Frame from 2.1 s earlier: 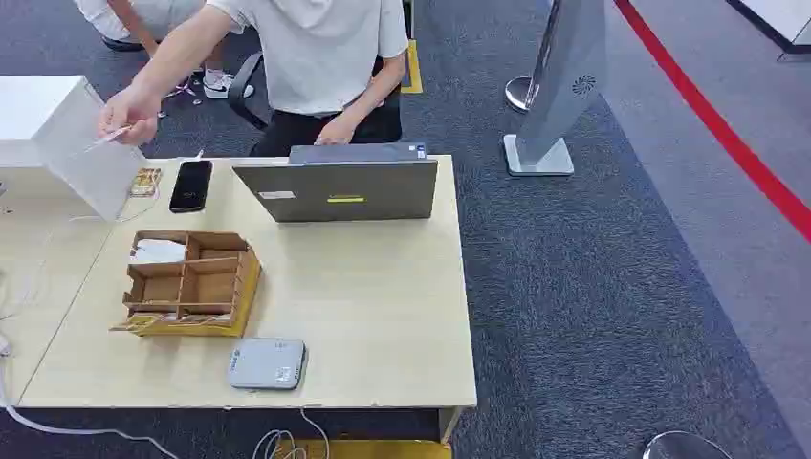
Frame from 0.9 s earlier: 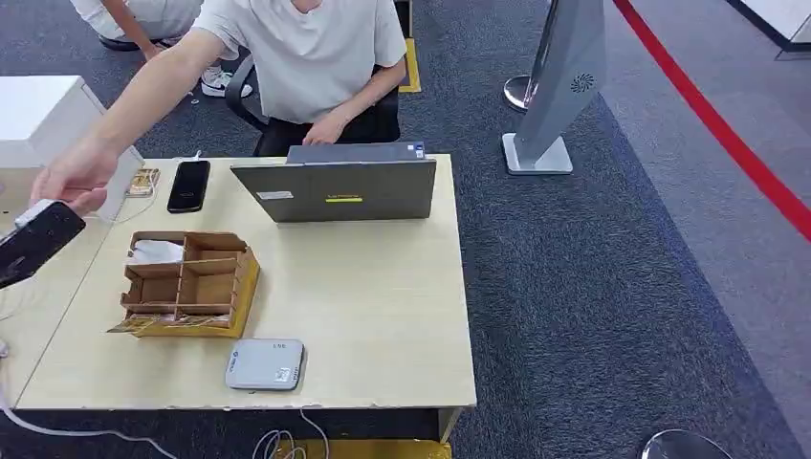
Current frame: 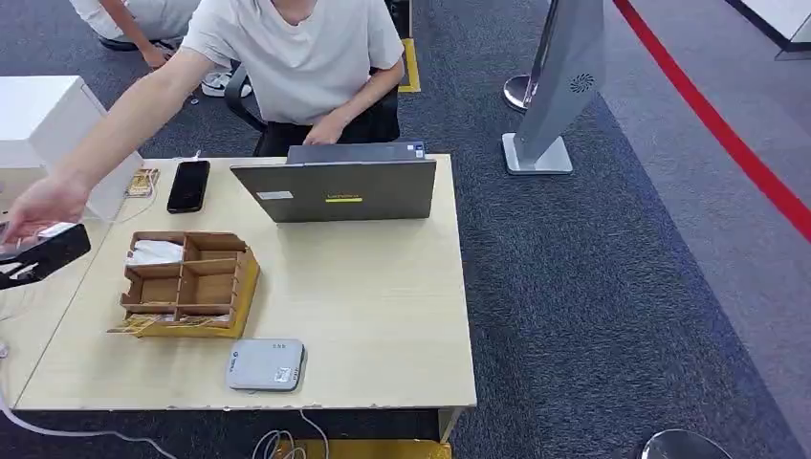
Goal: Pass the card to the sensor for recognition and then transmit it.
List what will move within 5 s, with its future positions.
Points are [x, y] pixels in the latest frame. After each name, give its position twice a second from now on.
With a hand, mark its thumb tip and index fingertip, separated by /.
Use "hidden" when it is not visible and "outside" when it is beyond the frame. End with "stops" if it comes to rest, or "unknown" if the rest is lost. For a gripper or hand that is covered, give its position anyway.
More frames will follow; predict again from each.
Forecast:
white card: [5, 249] hidden [60, 249] [164, 287] [201, 325] [224, 346] [210, 329] [150, 267] [89, 206] [58, 166] [71, 159]
robot hand: outside outside [65, 253]/[64, 239] [159, 293]/[159, 279] [197, 329]/[197, 315] [216, 351]/[219, 337] [207, 334]/[210, 319] [154, 272]/[155, 257] [101, 210]/[100, 196] [68, 171]/[66, 156] [64, 169]/[63, 151]
human hand on the left: [11, 235]/[3, 238] [145, 143]/[139, 157] [279, 136]/[280, 160] [278, 136]/[279, 160] [277, 132]/[275, 158] [272, 125]/[271, 153] [265, 117]/[264, 143] [256, 109]/[250, 129] [246, 101]/[235, 116] [241, 97]/[226, 108] [241, 100]/[222, 110]
human hand on the right: [312, 131]/[302, 145] [328, 131]/[323, 145] [410, 137]/[423, 157] [419, 143]/[429, 158] [416, 139]/[421, 154] [408, 131]/[415, 150] [381, 112]/[389, 136] [326, 87]/[329, 111] [271, 62]/[268, 86] [200, 71]/[193, 92] [103, 131]/[97, 144]

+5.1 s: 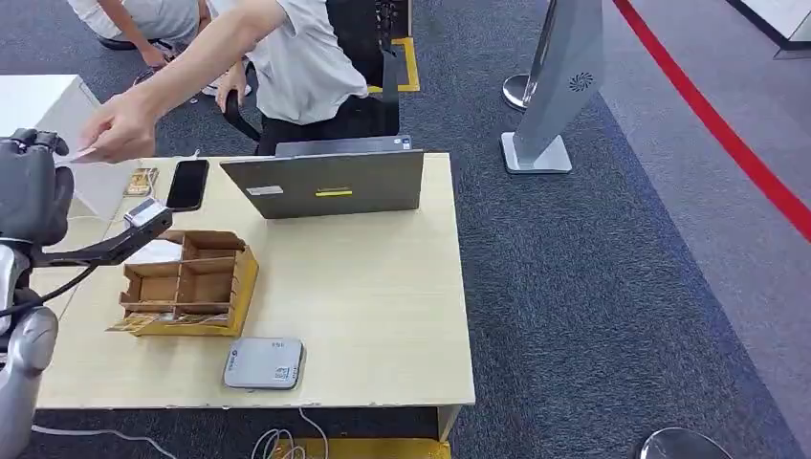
white card: [73, 157] [160, 169] [232, 180] stops
robot hand: [63, 169]/[62, 150] [123, 249]/[102, 159] [120, 344]/[95, 255] [110, 379]/[93, 291] [129, 368]/[122, 284] [145, 364]/[144, 284] [160, 364]/[162, 288] [162, 359]/[167, 283] [165, 359]/[170, 283] [169, 359]/[172, 284] [175, 357]/[180, 284]
human hand on the right: [84, 143]/[77, 155] [164, 142]/[164, 156] [225, 114]/[231, 128] [219, 67]/[227, 79] outside outside outside outside outside outside outside

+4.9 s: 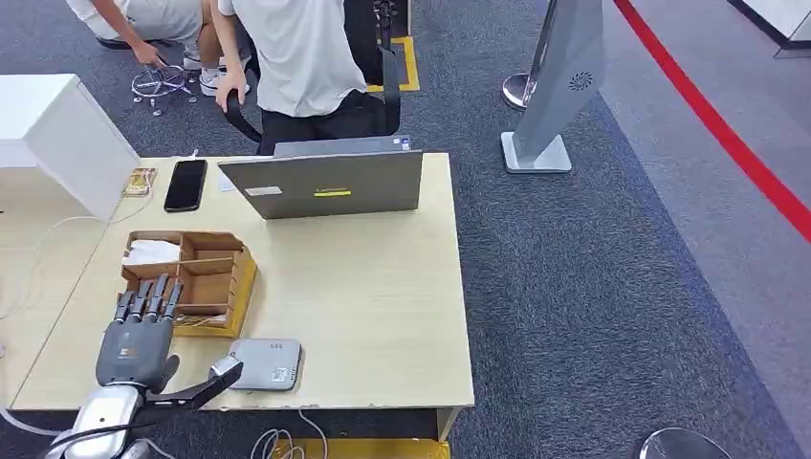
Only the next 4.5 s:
gold patterned card: [189, 321] [189, 321] [189, 321] [189, 321] [189, 321] [188, 324] [183, 329] [174, 323] [151, 288] [98, 217]
robot hand: [175, 358]/[180, 284] [177, 356]/[181, 283] [175, 356]/[177, 282] [173, 357]/[175, 282] [178, 358]/[180, 284] [181, 354]/[183, 298] [178, 344]/[180, 324] [164, 334]/[164, 318] [139, 298]/[137, 281] [100, 226]/[96, 207]
human hand on the right: outside outside outside outside outside [293, 2]/[285, 5] [277, 3]/[270, 14] [260, 2]/[249, 12] [249, 26]/[239, 45] [179, 101]/[185, 138]

